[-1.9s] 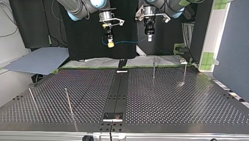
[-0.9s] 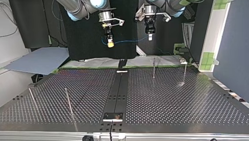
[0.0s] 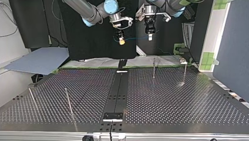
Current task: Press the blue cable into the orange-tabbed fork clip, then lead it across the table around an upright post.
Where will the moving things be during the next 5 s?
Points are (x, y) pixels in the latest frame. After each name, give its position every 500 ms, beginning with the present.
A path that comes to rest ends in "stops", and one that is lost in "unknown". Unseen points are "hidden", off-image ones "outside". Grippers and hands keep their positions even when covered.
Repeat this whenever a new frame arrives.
blue cable: (144, 38) (142, 39) (141, 44) (141, 50) (141, 53) (143, 52) (144, 50) (145, 48) (145, 48) (145, 53) (146, 56)
robot's left gripper: (150, 40) (151, 39) (152, 43) (150, 51) (151, 58) (154, 53) (155, 50) (158, 44) (157, 43) (156, 49) (157, 53)
robot's right gripper: (123, 42) (116, 39) (108, 48) (113, 49) (117, 52) (117, 57) (120, 55) stops

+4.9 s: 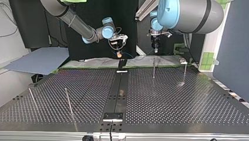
blue cable: (146, 56) (146, 58) (147, 60) (148, 59) (148, 59) (148, 58) (147, 61) (146, 63) stops
robot's left gripper: (156, 52) (159, 56) (160, 60) (163, 61) (162, 59) (161, 63) (164, 66) (169, 70) (167, 69) (164, 62) (163, 57)
robot's right gripper: (120, 54) (121, 57) (122, 58) (122, 58) (123, 58) (123, 58) (120, 61) (118, 66) (116, 68) stops

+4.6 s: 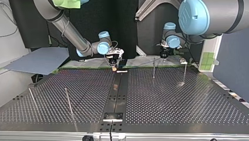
robot's left gripper: (163, 61) (163, 57) (159, 57) (158, 56) (157, 56) (155, 55) (152, 56) (150, 58) (142, 62) (144, 58) (144, 62)

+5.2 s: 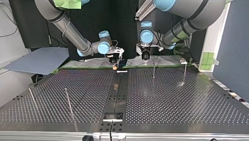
blue cable: (146, 63) (146, 63) (146, 64) (146, 64) (145, 64) (145, 64) (145, 64) (145, 65) (145, 65) (145, 67) (144, 69)
robot's left gripper: (145, 63) (146, 63) (145, 65) (145, 66) (145, 67) (145, 67) (145, 67) (144, 67) (140, 69) (138, 74) (138, 80)
robot's right gripper: (116, 66) (116, 66) (115, 67) (115, 67) (113, 67) (114, 67) (114, 67) (114, 67) (113, 70) (112, 77) (109, 84)

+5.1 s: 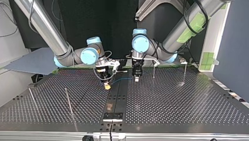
blue cable: (144, 70) (142, 72) (140, 74) (138, 76) (136, 78) (134, 81) (131, 83) (128, 86) (126, 89) (124, 92) (123, 94)
robot's left gripper: (137, 81) (134, 84) (131, 87) (127, 92) (124, 95) (123, 101) (119, 105) (114, 108) (110, 112) (105, 112) (102, 112)
robot's right gripper: (109, 85) (106, 89) (103, 93) (101, 97) (98, 101) (90, 105) (85, 106) (77, 107) (68, 108) (62, 108) (57, 108)

